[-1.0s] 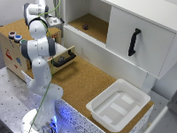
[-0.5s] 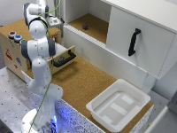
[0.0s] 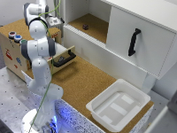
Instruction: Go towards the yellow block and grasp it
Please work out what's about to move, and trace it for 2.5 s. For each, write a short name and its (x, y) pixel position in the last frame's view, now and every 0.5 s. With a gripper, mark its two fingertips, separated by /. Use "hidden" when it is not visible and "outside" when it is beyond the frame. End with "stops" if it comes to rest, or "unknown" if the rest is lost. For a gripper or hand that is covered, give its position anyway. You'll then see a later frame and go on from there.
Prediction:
gripper: (48, 32)/(39, 34) (48, 32)/(39, 34) (47, 29)/(39, 32) (47, 27)/(40, 31) (48, 29)/(40, 32) (49, 29)/(41, 32)

